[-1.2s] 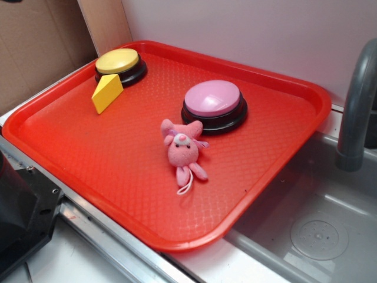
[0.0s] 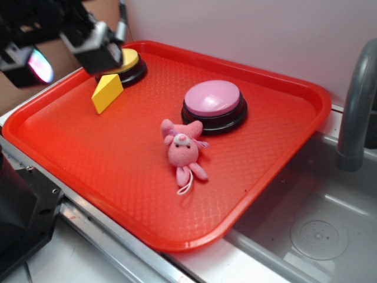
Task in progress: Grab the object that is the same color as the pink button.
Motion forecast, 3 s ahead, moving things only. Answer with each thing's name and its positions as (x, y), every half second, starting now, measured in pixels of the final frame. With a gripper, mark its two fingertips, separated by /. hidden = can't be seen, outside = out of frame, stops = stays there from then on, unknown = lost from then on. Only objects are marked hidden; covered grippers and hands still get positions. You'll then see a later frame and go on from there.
pink plush bunny: (183, 147) (183, 147) (183, 147) (183, 147) (180, 152) (143, 103) (99, 39)
robot's right gripper: (54, 86)/(109, 75) (129, 144)/(184, 136) (164, 161)/(217, 156) (171, 160)/(211, 155) (170, 167)/(200, 164) (135, 108)/(162, 110) (94, 39)/(116, 39)

